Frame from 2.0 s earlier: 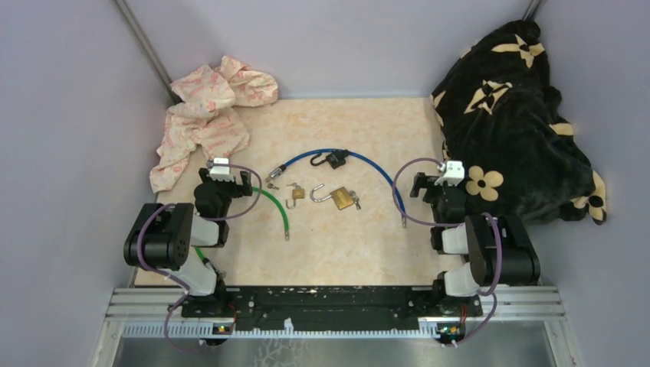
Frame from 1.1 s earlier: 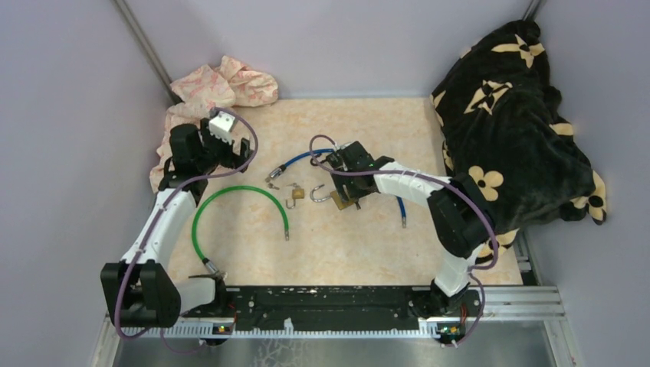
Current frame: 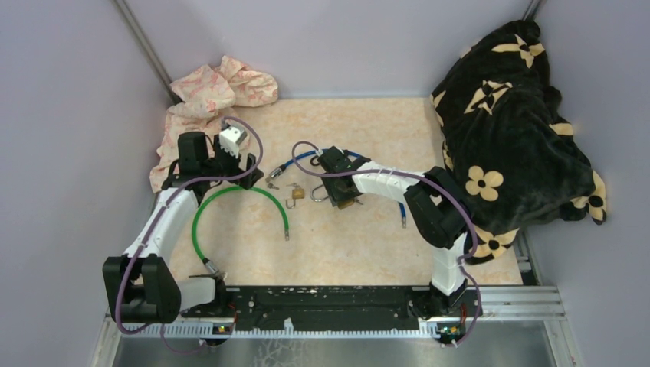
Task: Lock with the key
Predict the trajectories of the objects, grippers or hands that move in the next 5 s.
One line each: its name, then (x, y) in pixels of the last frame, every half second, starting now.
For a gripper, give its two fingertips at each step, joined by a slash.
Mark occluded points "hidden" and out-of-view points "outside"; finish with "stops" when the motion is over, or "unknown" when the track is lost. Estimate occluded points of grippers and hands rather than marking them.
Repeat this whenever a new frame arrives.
large brass padlock: (338, 198) (338, 199) (332, 209) hidden (313, 189) (301, 205) (308, 211) stops
large padlock's silver keys: (359, 201) (358, 204) (350, 214) (346, 211) (331, 194) (321, 201) (327, 209) hidden hidden hidden hidden
robot's left gripper: (242, 160)/(262, 173) (294, 184)/(303, 207) (309, 198)/(311, 217) (309, 205)/(309, 205) (301, 190)/(301, 190) (284, 212)/(284, 212) (289, 216)/(289, 216) (289, 212)/(291, 224) (283, 213)/(287, 230) (291, 225)/(291, 225) (294, 222)/(294, 222)
robot's right gripper: (337, 203)/(350, 197) (335, 205)/(348, 200) (326, 216)/(338, 212) (322, 216)/(344, 209) (331, 204)/(343, 187) (315, 229)/(314, 199) (306, 225)/(304, 201) (302, 223)/(301, 217) stops

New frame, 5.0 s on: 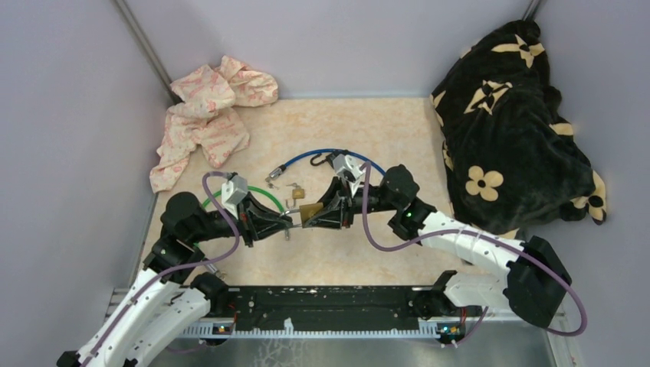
large brass padlock: (307, 214) (304, 212) (305, 218) (305, 223) (305, 224) (303, 222) (301, 227) (306, 233) (303, 231) stops
large padlock's silver keys: hidden hidden (323, 229) (324, 227) (324, 229) (331, 227) (363, 215) (379, 243) hidden hidden hidden
robot's right gripper: (302, 223)/(301, 217) (296, 220)/(295, 215) (309, 230)/(306, 202) (325, 229)/(325, 219) (321, 223)/(321, 221) (329, 214)/(329, 213) (360, 215)/(371, 212) (318, 243)/(328, 208) (303, 245)/(309, 211) (301, 241)/(308, 208) (300, 235)/(305, 211)

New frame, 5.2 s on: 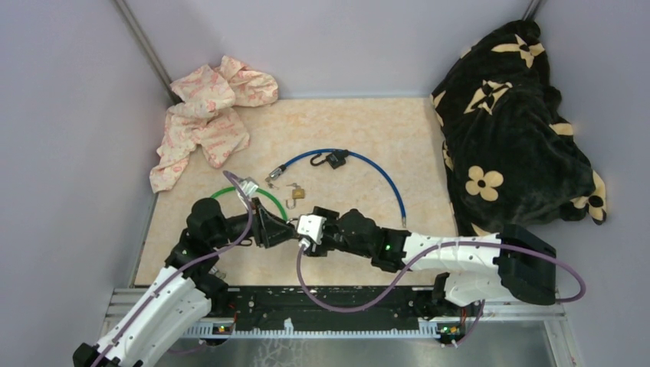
large brass padlock: (302, 229) hidden (356, 237) stops
green cable lock: (233, 221) (233, 221) (233, 221) (235, 222) (255, 230) (261, 231) (260, 231) (257, 234) (260, 225) (264, 211) (281, 205)
green cable lock's keys: (222, 276) (222, 276) (222, 276) (222, 276) hidden hidden hidden hidden (244, 250) (242, 253) (282, 244)
robot's left gripper: (294, 226)/(298, 232) (252, 201)/(270, 203) (210, 193)/(233, 189) (194, 192)/(221, 188) (229, 178)/(254, 197) (253, 204)/(265, 227) (256, 202)/(257, 205) (259, 199)/(260, 201) (253, 177)/(254, 179) (249, 164)/(250, 166) (251, 167)/(264, 188)
robot's right gripper: (302, 237)/(308, 214) (351, 247)/(367, 235) (286, 216)/(306, 204) (280, 219)/(286, 214) (322, 229)/(323, 228) (330, 228)/(331, 227) (327, 225)/(327, 224) (311, 232)/(326, 207) (311, 221)/(330, 198) (292, 223)/(306, 201) (304, 212)/(306, 210)

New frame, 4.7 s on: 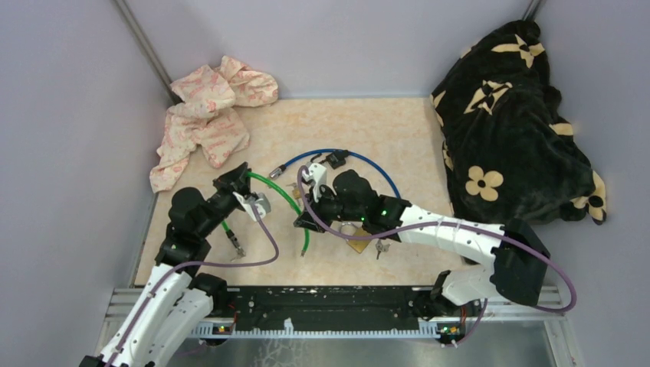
green cable lock: (264, 210) (295, 201) (284, 178) (280, 193) (263, 190) (212, 182) (203, 181) stops
green cable lock's keys: (240, 254) (318, 236) (264, 200) (291, 235) (280, 240) (270, 225) stops
robot's left gripper: (249, 165)/(250, 167) (257, 180)/(275, 209) (255, 194)/(274, 217) (259, 201)/(272, 224) (265, 214)/(266, 216) (236, 201)/(236, 204) stops
robot's right gripper: (296, 221)/(297, 219) (319, 202)/(320, 200) (330, 183)/(331, 180) (332, 178)/(333, 175) (315, 174)/(316, 170) (256, 168)/(256, 165) (246, 169)/(246, 166) (242, 169)/(243, 166) (243, 165)/(243, 162) (240, 170)/(240, 168) (236, 173)/(237, 170)

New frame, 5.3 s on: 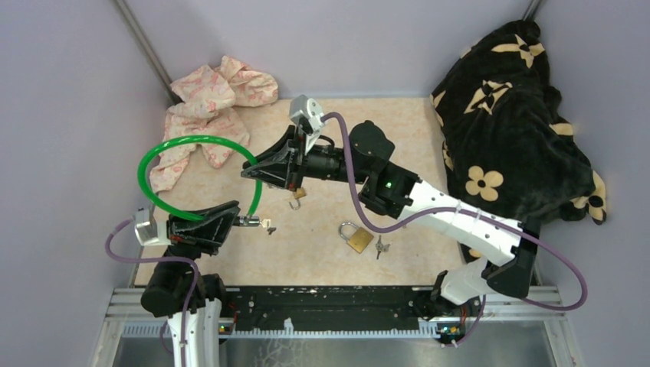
robot's left gripper: (236, 203)/(236, 205) (236, 203)/(236, 205) (235, 203)/(236, 205) (235, 203)/(236, 206) (236, 204)/(237, 206) (235, 203)/(236, 206) (235, 204)/(235, 206) (234, 203)/(235, 206) (240, 201)/(244, 213) (247, 216)/(247, 216) (241, 210)/(242, 212)
robot's right gripper: (241, 169)/(242, 166) (242, 168)/(243, 165) (238, 171)/(238, 168) (236, 184)/(237, 176) (251, 207)/(254, 183) (244, 193)/(244, 191) (252, 245)/(247, 208) (243, 234)/(242, 227) (254, 235)/(253, 229) (256, 229)/(256, 222) (271, 233)/(271, 198)

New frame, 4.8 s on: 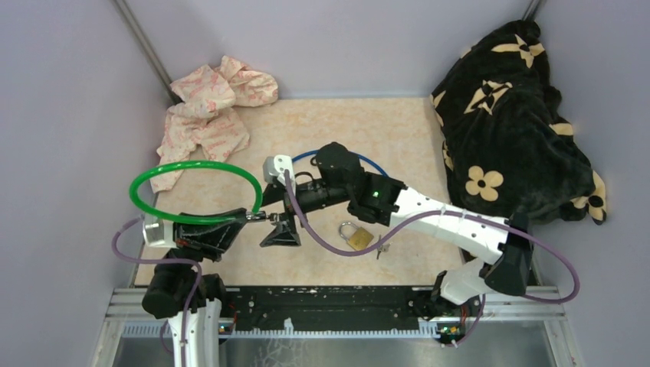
green cable lock: (198, 193) (194, 190) (194, 188) (196, 187) (196, 186) (201, 179) (203, 179) (201, 192) stops
robot's right gripper: (260, 242)/(256, 205) (279, 242)/(286, 206) (265, 231)/(271, 210) (263, 217)/(266, 206) (263, 208)/(263, 206) (263, 216)/(264, 208) (266, 230)/(271, 187) (246, 204)/(246, 202) (243, 229)/(248, 193) (276, 225)/(276, 199) (272, 227)/(271, 223)

